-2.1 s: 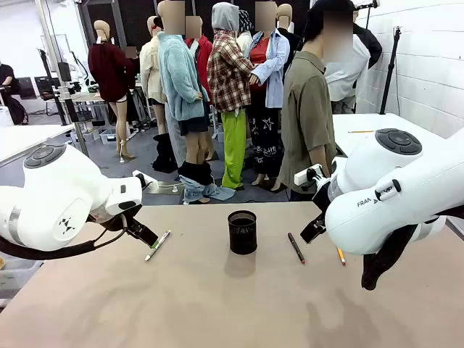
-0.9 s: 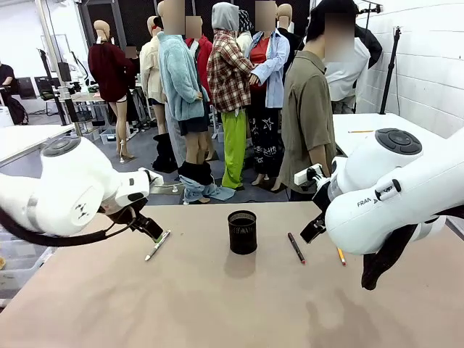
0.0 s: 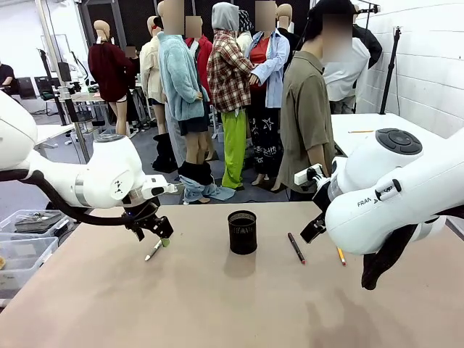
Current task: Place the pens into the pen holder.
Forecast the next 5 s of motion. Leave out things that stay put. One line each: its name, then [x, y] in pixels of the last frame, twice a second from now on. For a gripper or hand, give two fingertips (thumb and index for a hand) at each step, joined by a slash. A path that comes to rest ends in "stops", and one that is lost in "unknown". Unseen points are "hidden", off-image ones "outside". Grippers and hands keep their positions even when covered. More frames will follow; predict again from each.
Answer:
white and silver pen: [158, 246] [158, 246] [158, 246] [161, 240] [181, 217] [202, 194] [218, 185] [231, 187] [245, 192] [253, 200] [252, 207]
hand on the left: [329, 186]/[327, 194] [329, 186]/[327, 194] [330, 186]/[328, 193] [337, 182]/[338, 189] [354, 169]/[357, 174] [370, 155]/[375, 160] [370, 143]/[376, 145] [360, 131]/[365, 131] [355, 122]/[360, 122] [355, 120]/[360, 120] [357, 121]/[364, 121]
robot's left gripper: [166, 243]/[143, 238] [167, 249]/[145, 244] [162, 247]/[149, 244] [158, 246]/[155, 246] [165, 243]/[162, 242] [201, 196]/[200, 195] [210, 200]/[210, 198] [229, 197]/[229, 196] [244, 194]/[244, 193] [255, 202]/[255, 200] [252, 204]/[252, 202]

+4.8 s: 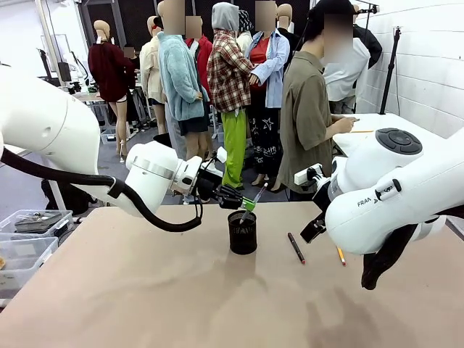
white and silver pen: [253, 204] [252, 213] [250, 222] stops
black pen with white tip: [348, 120] [348, 115] [348, 111] [348, 111] [349, 111] [347, 108] [345, 105] [342, 102] hidden hidden [344, 109]
black pen with blue tip: hidden hidden hidden hidden [370, 124] [363, 118] [354, 110] [345, 103] hidden hidden [344, 110]
hand on the left: [352, 119]/[359, 119] [364, 124]/[371, 125] [375, 129]/[383, 130] [377, 135]/[385, 136] [369, 126]/[374, 124] [364, 120]/[368, 119] [359, 117]/[364, 116] [355, 113]/[360, 113] [360, 120]/[365, 120] [365, 128]/[370, 128] [361, 123]/[366, 123]
hand on the right: [345, 117]/[349, 119] [346, 113]/[350, 116] [348, 110]/[352, 113] [347, 109]/[352, 112] [348, 109]/[352, 112] [347, 108]/[351, 111] [345, 105]/[350, 108] [344, 103]/[348, 106] outside outside [344, 108]/[348, 111]
robot's left gripper: [253, 203]/[253, 202] [250, 206]/[249, 199] [208, 203]/[198, 188] [104, 218]/[83, 202] [72, 221]/[39, 211] stops
robot's right gripper: [330, 223]/[307, 239] [330, 223]/[307, 239] [330, 223]/[307, 239] [330, 223]/[307, 239] [330, 223]/[307, 239] [330, 223]/[307, 239] [331, 222]/[307, 239] [346, 219]/[320, 229] [354, 229]/[326, 235] [352, 239]/[324, 244] [351, 245]/[325, 248]

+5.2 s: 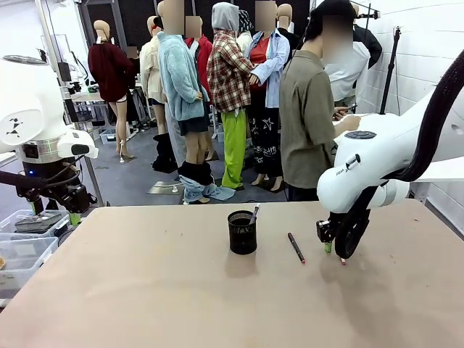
yellow pencil with eraser: [336, 242] [336, 244] [336, 245] [333, 241] [331, 236] [320, 230] [307, 223] [299, 215] [292, 207] [287, 200] [285, 200]
orange pencil: hidden hidden [346, 116] [320, 123] [295, 130] [269, 140] [263, 151] [253, 157] [242, 162] [235, 165] [240, 164]
black pen with white tip: [344, 109] [345, 113] [345, 116] [321, 123] [296, 129] [270, 139] [263, 151] [252, 157] [240, 162] [232, 165] [236, 163]
black pen with blue tip: [344, 110] [345, 114] [346, 117] [321, 124] [296, 130] [270, 140] [263, 152] [251, 158] [239, 162] [231, 166] [235, 163]
hand on the left: [357, 118]/[362, 118] [352, 117]/[356, 119] [346, 116]/[350, 119] [324, 121]/[329, 125] [302, 127]/[307, 131] [274, 137]/[280, 143] [263, 149]/[268, 154] [251, 154]/[256, 160] [239, 158]/[244, 165] [231, 162]/[236, 168] [236, 159]/[241, 166]
hand on the right: [344, 108]/[348, 111] [341, 111]/[346, 113] [339, 114]/[344, 116] [317, 119]/[323, 124] [296, 125]/[302, 131] [271, 138]/[268, 145] [266, 149]/[264, 157] [256, 154]/[255, 163] [245, 159]/[246, 168] [238, 162]/[239, 171] [248, 163]/[249, 172]
robot's right gripper: [348, 246]/[328, 249] [340, 248]/[334, 249] [340, 249]/[337, 250] [339, 247]/[337, 248] [338, 241]/[335, 242] [325, 233]/[323, 233] [311, 226]/[311, 227] [308, 226]/[308, 227] [300, 219]/[300, 220] [290, 207]/[291, 208] [289, 209]/[289, 210]

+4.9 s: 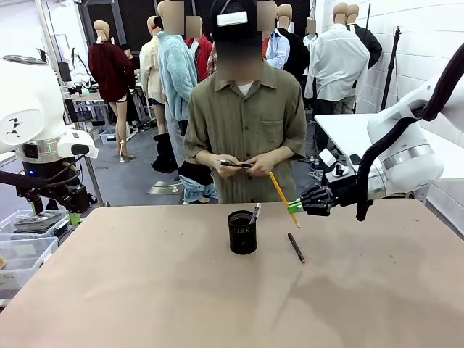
yellow pencil with eraser: [284, 200] [290, 202] [325, 197] [359, 192] [342, 183] [311, 171] [281, 160] [263, 161] [247, 165] [242, 172] [239, 179]
orange pencil: [240, 165] [239, 159] [240, 189] [241, 218] [241, 225] [241, 227] stops
black pen with white tip: [237, 165] [233, 157] [237, 192] [240, 227] [241, 234] stops
black pen with blue tip: [236, 165] [231, 154] [237, 190] [242, 227] [244, 234] stops
hand on the left: [236, 161]/[242, 167] [236, 152]/[238, 162] [239, 174]/[236, 182] [241, 196]/[233, 203] [234, 204]/[227, 211] [225, 208]/[219, 215] [216, 212]/[211, 220] [220, 212]/[216, 220] [227, 210]/[223, 219] stops
hand on the right: [244, 162]/[246, 170] [262, 167]/[262, 176] [265, 167]/[264, 176] [268, 167]/[267, 176] [261, 169]/[260, 177] [251, 171]/[251, 178] [241, 172]/[241, 180] [252, 182]/[254, 189] [269, 193]/[273, 201] [284, 199]/[288, 207] [300, 202]/[302, 211]
robot's right gripper: [289, 209]/[289, 210] [294, 211]/[294, 212] [306, 209]/[307, 211] [361, 203]/[361, 205] [366, 198]/[367, 200] [329, 183]/[329, 185] [284, 170]/[285, 172] [249, 174]/[250, 176] [247, 176]/[248, 178] [247, 181]/[247, 183] [242, 187]/[242, 189]

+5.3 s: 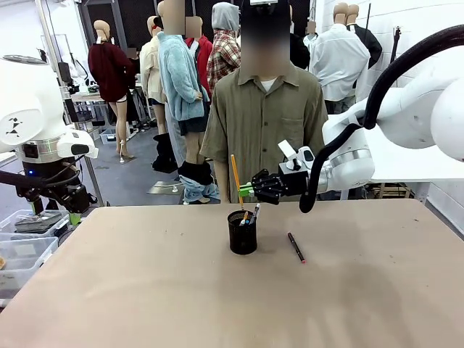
yellow pencil with eraser: [238, 184] [237, 188] [234, 223] stops
robot's right gripper: [239, 191]/[240, 192] [238, 194]/[239, 196] [238, 190]/[242, 200] [260, 173]/[267, 191] [299, 160]/[298, 176] [313, 163]/[293, 168] [326, 217]/[302, 221] [304, 199]/[278, 203] [311, 221]/[285, 228] [314, 228]/[288, 235] [311, 238]/[285, 245]

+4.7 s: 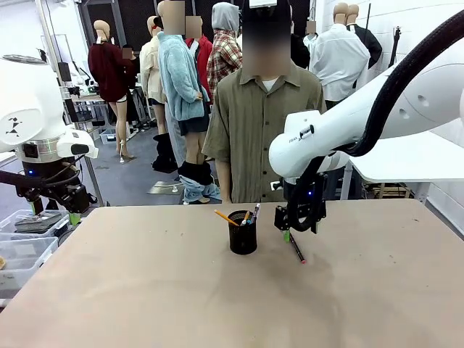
black pen with red ends: [297, 248] [297, 248] [297, 248] [297, 248] [297, 248] [296, 248] [291, 237] [280, 211] [270, 192] [257, 178] [246, 179]
hand on the left: [233, 208]/[229, 217] [233, 208]/[229, 217] [230, 209]/[226, 218] [232, 209]/[228, 218] [238, 207]/[233, 216] [240, 206]/[235, 215] [234, 205]/[229, 214] [220, 205]/[216, 213] [214, 205]/[209, 214] [216, 206]/[211, 214] [231, 204]/[227, 212]
hand on the right: outside outside outside outside outside outside outside outside [302, 203]/[307, 211] [308, 203]/[313, 211] [319, 203]/[324, 211]
robot's right gripper: [314, 233]/[288, 240] [310, 240]/[284, 247] [310, 242]/[283, 249] [308, 246]/[285, 252] [306, 247]/[287, 252] [298, 250]/[294, 251] [297, 247]/[294, 248] [286, 216]/[283, 217] [273, 197]/[271, 197] [256, 177]/[255, 179] [247, 185]/[246, 186]

